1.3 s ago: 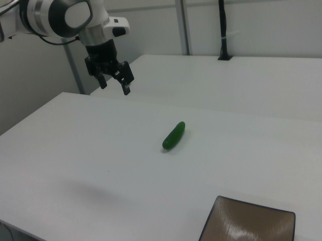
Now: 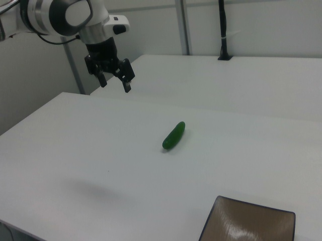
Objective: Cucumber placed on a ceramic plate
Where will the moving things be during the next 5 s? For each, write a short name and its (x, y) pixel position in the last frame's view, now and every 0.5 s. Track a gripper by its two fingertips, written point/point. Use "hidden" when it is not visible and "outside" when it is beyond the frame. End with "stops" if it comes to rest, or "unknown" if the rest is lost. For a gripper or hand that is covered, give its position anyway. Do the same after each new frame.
green cucumber: (175, 136) (175, 136) (175, 136) (175, 136) (173, 136) (171, 136) (169, 137) (166, 128) (162, 118) (158, 108) (178, 139)
gripper: (128, 91)/(106, 86) (151, 81)/(130, 77) (172, 102)/(153, 98) (177, 118)/(159, 115) (180, 129)/(162, 126) (180, 133)/(163, 131) (177, 136)/(168, 135) (177, 133)/(168, 131) (179, 114)/(169, 112) (169, 107)/(158, 106) (169, 124)/(155, 123)

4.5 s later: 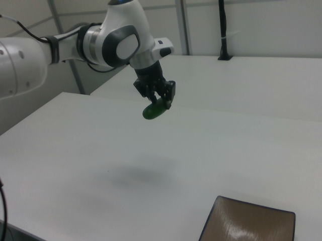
green cucumber: (157, 107) (179, 140) (200, 172) (221, 204) (237, 229) (242, 232) (242, 230) (242, 229) (243, 229) stops
gripper: (169, 107)/(158, 106) (169, 124)/(155, 123) (202, 162)/(186, 160) (234, 204)/(216, 201) (249, 231)/(232, 227) (252, 234)/(229, 229) (256, 216)/(221, 210) (221, 158)/(185, 153) (170, 112)/(138, 105) (124, 96)/(100, 88) (117, 95)/(95, 88)

